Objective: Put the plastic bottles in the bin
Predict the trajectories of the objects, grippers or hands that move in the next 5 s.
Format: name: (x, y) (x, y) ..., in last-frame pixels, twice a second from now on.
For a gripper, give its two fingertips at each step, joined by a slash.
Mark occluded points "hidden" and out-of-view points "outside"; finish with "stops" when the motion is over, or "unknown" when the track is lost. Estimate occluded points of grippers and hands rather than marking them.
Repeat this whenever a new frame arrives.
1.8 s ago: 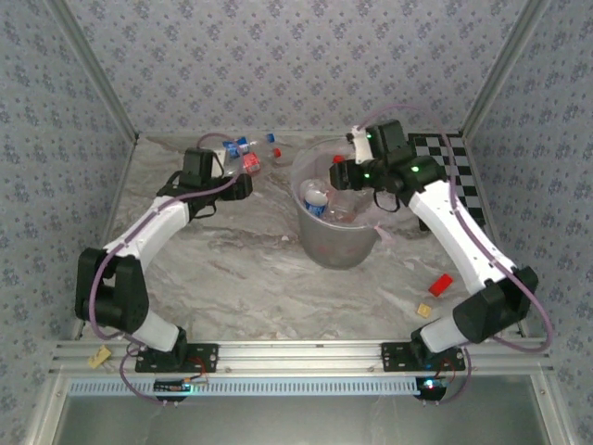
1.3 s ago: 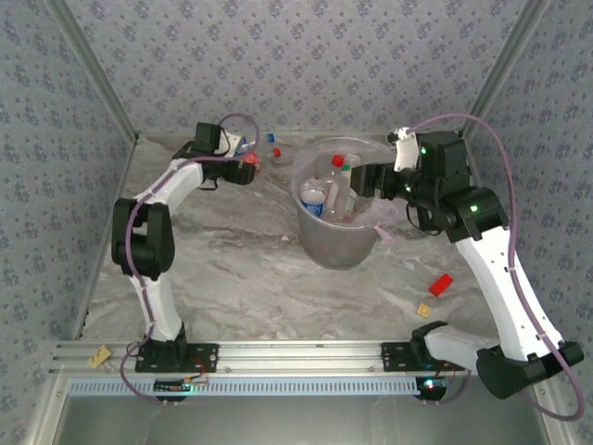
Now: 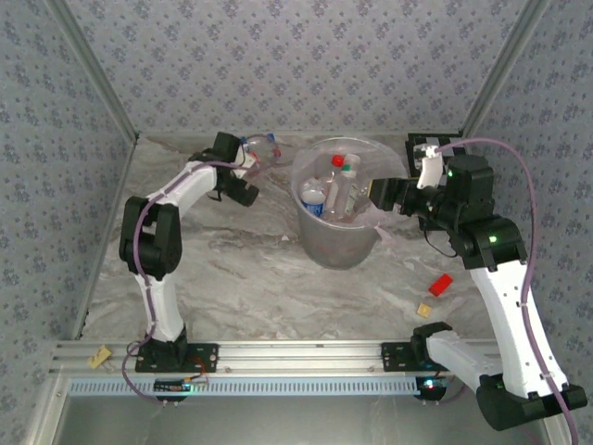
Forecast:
red-label cola bottle: (246, 165) (246, 166) (247, 167) (251, 166) (255, 163) (259, 161) (265, 155) (285, 165) (302, 160) (324, 152) (340, 147)
robot's left gripper: (222, 182)/(248, 197) (216, 169)/(241, 182) (221, 187)/(234, 195) (227, 183)/(240, 190) (216, 194)/(233, 196) (251, 200)/(266, 207) (255, 194)/(271, 201) (268, 200)/(284, 208) (267, 193)/(294, 208) (268, 175)/(300, 184) (273, 179)/(301, 181)
robot's right gripper: (372, 184)/(397, 183) (375, 189)/(400, 190) (376, 189)/(401, 190) (375, 185)/(400, 186) (324, 156)/(352, 151) (275, 132)/(300, 126) (275, 138)/(295, 133) (279, 126)/(293, 123) (295, 119)/(302, 117) (378, 83)/(388, 81) (343, 104)/(353, 101)

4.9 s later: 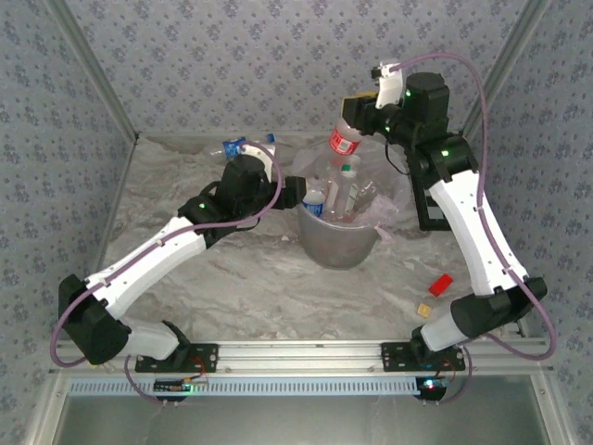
red-label cola bottle: (342, 146) (333, 155) (330, 156) (326, 160) (328, 162) (335, 162) (364, 154) (370, 153) (371, 155) (360, 169) (356, 177)
clear bottle with green neck: (345, 194) (344, 195) (341, 191) (341, 191) (342, 191) (344, 193) (348, 202) (344, 201) (338, 198) (338, 206) (337, 210)
robot's left gripper: (273, 179)/(301, 182) (283, 180)/(303, 181) (287, 178)/(303, 179) (287, 179)/(303, 179) (288, 179)/(303, 180) (289, 179)/(303, 179) (290, 179)/(304, 179) (292, 177)/(306, 178) stops
robot's right gripper: (345, 100)/(356, 98) (332, 113)/(342, 111) (327, 117)/(337, 114) (319, 124)/(329, 120) (331, 129)/(341, 126) (328, 127)/(338, 124) (356, 108)/(368, 105) (422, 109)/(436, 108) (377, 121)/(389, 119) (361, 133)/(372, 131) (355, 145)/(366, 142)

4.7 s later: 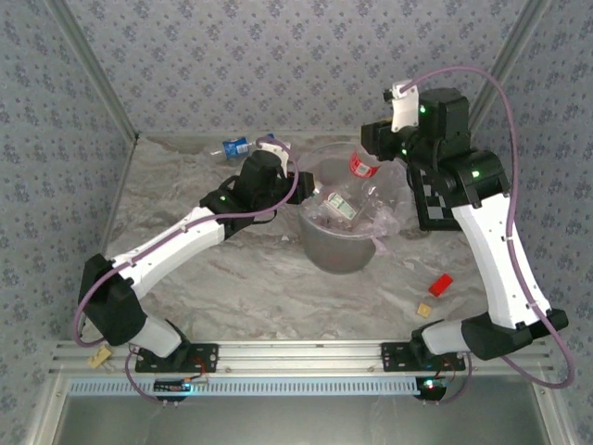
red-label cola bottle: (362, 169) (351, 183) (348, 183) (343, 182) (336, 181) (331, 181) stops
robot's left gripper: (296, 178)/(310, 179) (297, 177)/(311, 177) (297, 177)/(311, 177) (295, 178)/(310, 178) (277, 156)/(307, 160) (225, 133)/(258, 136) (215, 143)/(244, 145) (218, 147)/(244, 151) (227, 175)/(240, 178) (206, 164)/(221, 164) (255, 171)/(267, 174)
robot's right gripper: (365, 128)/(377, 126) (344, 149)/(355, 145) (329, 146)/(339, 142) (330, 154)/(341, 150) (330, 152)/(360, 143) (349, 156)/(380, 151) (374, 184)/(405, 184) (379, 194)/(409, 195) (379, 195)/(409, 196) (366, 176)/(391, 177) (271, 168)/(295, 155)

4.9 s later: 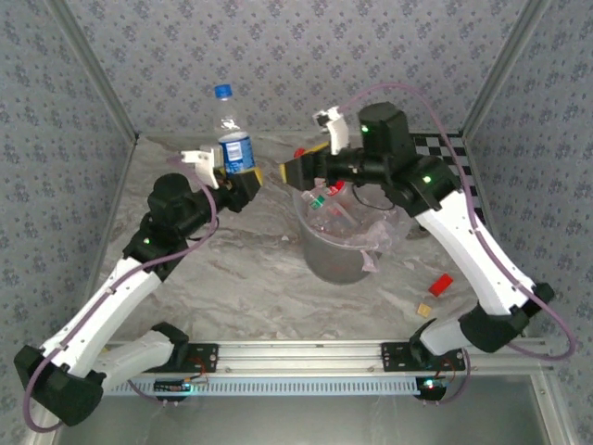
blue-cap bottle with blue label: (235, 145) (253, 148) (276, 146) (333, 139) (361, 169) (358, 194) (356, 197) (356, 201) stops
robot's left gripper: (245, 167)/(258, 170) (278, 174)/(288, 178) (283, 174)/(297, 181) (271, 176)/(293, 184) (265, 169)/(283, 166) (268, 165)/(285, 161) (287, 179)/(301, 178) (288, 197)/(302, 198) (286, 162)/(302, 161) (294, 140)/(310, 139) (302, 153)/(313, 153)
robot's right gripper: (283, 167)/(306, 156) (263, 167)/(285, 153) (269, 160)/(278, 153) (345, 149)/(355, 139) (362, 192)/(367, 181) (356, 216)/(366, 177) (354, 188)/(373, 156) (349, 195)/(365, 182) (345, 198)/(364, 186) (353, 181)/(375, 169) (353, 185)/(375, 174)

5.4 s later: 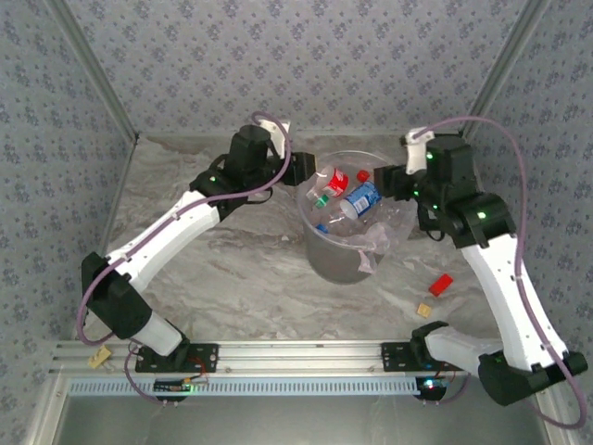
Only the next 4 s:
red-label cola bottle: (335, 183) (335, 183) (314, 175) (299, 169) stops
blue-cap bottle with blue label: (355, 204) (356, 203) (337, 193) (324, 186) stops
grey bin with plastic liner: (348, 215) (348, 215) (332, 206) (321, 200) stops
clear bottle with green neck: (338, 216) (338, 216) (321, 209) (309, 204) stops
clear bottle with red cap: (348, 201) (348, 201) (330, 193) (317, 186) stops
robot's left gripper: (301, 159)/(314, 161) (282, 143)/(315, 152) (190, 171)/(228, 170) (155, 207)/(193, 199) (155, 228)/(190, 220) (163, 219)/(196, 214) stops
robot's right gripper: (380, 171)/(407, 166) (395, 217)/(424, 221) (369, 210)/(392, 215) (352, 192)/(380, 195) (398, 211)/(437, 211) (402, 226)/(436, 231) (396, 214)/(429, 217) stops

